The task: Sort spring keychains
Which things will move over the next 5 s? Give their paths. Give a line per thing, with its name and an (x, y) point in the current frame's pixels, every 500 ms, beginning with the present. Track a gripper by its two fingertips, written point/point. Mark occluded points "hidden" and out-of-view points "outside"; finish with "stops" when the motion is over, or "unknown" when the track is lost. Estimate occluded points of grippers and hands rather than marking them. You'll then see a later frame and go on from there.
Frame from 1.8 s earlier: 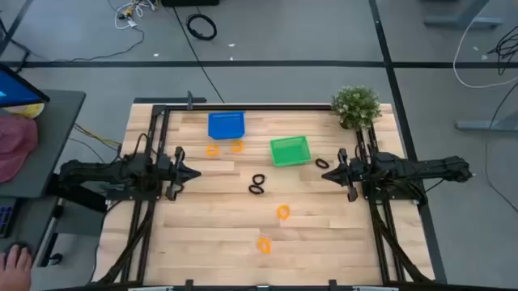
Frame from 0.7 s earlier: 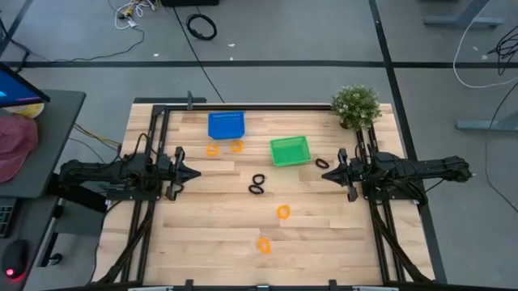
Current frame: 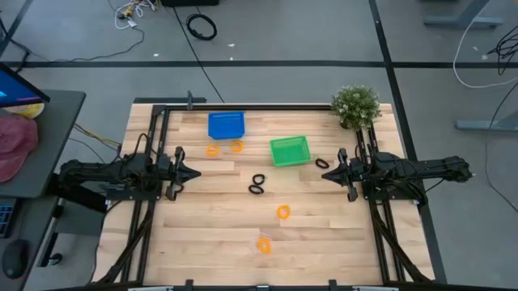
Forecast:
robot's left gripper: (201, 174)/(201, 174) (201, 174)/(201, 174) (201, 174)/(201, 174) (202, 166)/(202, 166) (199, 157)/(199, 158) (180, 137)/(180, 137) (160, 92)/(160, 92) (169, 73)/(169, 73) (172, 94)/(172, 94) (173, 98)/(173, 98) (180, 123)/(180, 123)
robot's right gripper: (322, 177)/(322, 177) (322, 177)/(322, 177) (322, 177)/(322, 177) (322, 177)/(322, 177) (326, 164)/(326, 163) (358, 132)/(358, 131) (379, 93)/(379, 93) (371, 81)/(371, 81) (346, 84)/(347, 83) (330, 90)/(331, 90) (325, 94)/(326, 94)

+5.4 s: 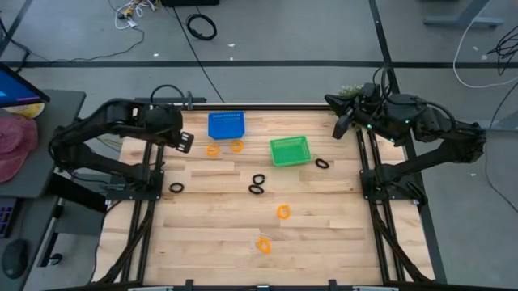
black spring keychain: (176, 188) (176, 188) (176, 188) hidden hidden hidden hidden hidden hidden hidden (227, 158)
robot's left gripper: (181, 140)/(181, 140) (168, 162)/(175, 164) (170, 185)/(182, 188) (185, 181)/(193, 184) (185, 187)/(187, 195) (174, 188)/(177, 195) (179, 189)/(182, 196) (180, 192)/(181, 194) (191, 188)/(191, 188) (216, 171)/(216, 171) (230, 163)/(230, 163)
robot's right gripper: (324, 97)/(325, 97) (322, 102)/(323, 101) (321, 103)/(322, 103) (321, 104)/(322, 103) (321, 104)/(322, 103) (320, 105)/(320, 104) stops

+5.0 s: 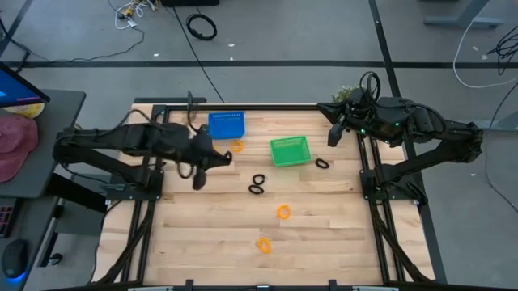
black spring keychain: (227, 158) (210, 150) (226, 140) (243, 131) (261, 128) (266, 126) (263, 121) (258, 116) (259, 122) (259, 128) (259, 130)
robot's left gripper: (230, 163)/(230, 163) (209, 156)/(208, 156) (213, 150)/(212, 151) (248, 132)/(248, 133) (265, 128)/(265, 129) (264, 132)/(264, 133) (260, 131)/(260, 131) (260, 118)/(259, 119) (260, 128)/(260, 128) (261, 131)/(260, 131) (260, 135)/(260, 136)
robot's right gripper: (316, 106)/(317, 105) (315, 109)/(315, 108) (311, 112)/(311, 111) (306, 111)/(308, 109) (307, 114)/(308, 113) (304, 117)/(305, 116) (303, 114)/(304, 113) (289, 114)/(293, 104) (268, 126)/(269, 115) (262, 129)/(261, 119) (260, 128)/(260, 123)

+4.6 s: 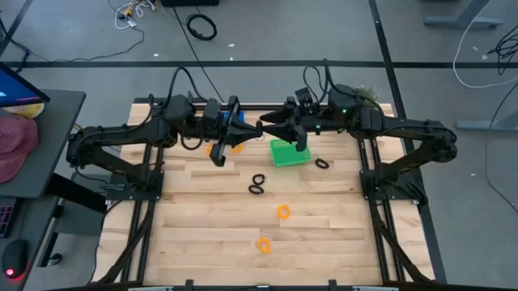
black spring keychain: (259, 129) (259, 130) (258, 129) (257, 127) (257, 126) (259, 127) (271, 126) (280, 129) (282, 136) (282, 143) (282, 147)
robot's left gripper: (260, 133)/(260, 133) (260, 135)/(260, 136) (261, 134)/(260, 136) (257, 132)/(257, 132) (259, 129)/(259, 130) (260, 129)/(259, 133) (249, 121)/(250, 130) (228, 115)/(230, 123) (229, 121)/(231, 129) (226, 126)/(228, 134) (226, 126)/(228, 134)
robot's right gripper: (261, 128)/(260, 118) (260, 128)/(260, 125) (260, 130)/(260, 130) (265, 142)/(262, 135) (261, 142)/(258, 134) (259, 138)/(259, 138) (273, 134)/(273, 133) (285, 124)/(285, 124) (288, 131)/(288, 131) (290, 150)/(290, 150) (290, 149)/(290, 149)

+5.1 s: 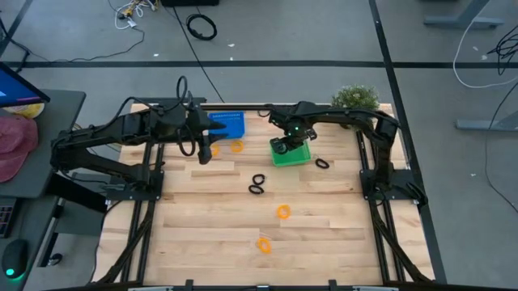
black spring keychain: (322, 163) (322, 163) (322, 163) (322, 163) (322, 163) (322, 163) (322, 163) (322, 163) (322, 163) (322, 163) (312, 145)
robot's right gripper: (290, 151)/(290, 151) (285, 152)/(286, 151) (283, 155)/(290, 152) (303, 153)/(310, 150) (330, 148)/(334, 147) (330, 156)/(332, 156) (325, 164)/(328, 164) (324, 165)/(330, 164) (325, 167)/(331, 166) (328, 169)/(329, 169) (318, 150)/(318, 150)

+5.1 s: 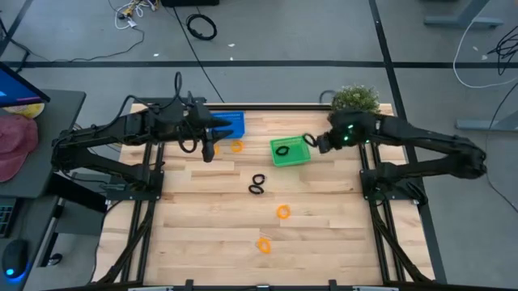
black spring keychain: (309, 140) (304, 125) (283, 123) (277, 129) (284, 139) (292, 150) (296, 154) stops
robot's right gripper: (313, 143)/(313, 143) (319, 121)/(319, 121) (285, 118)/(285, 118) (283, 123)/(283, 123) (291, 140)/(291, 140) (297, 150)/(297, 150) (299, 153)/(300, 153) (294, 155)/(303, 150) (300, 149)/(307, 144) (309, 170)/(309, 162) (304, 173)/(302, 163)

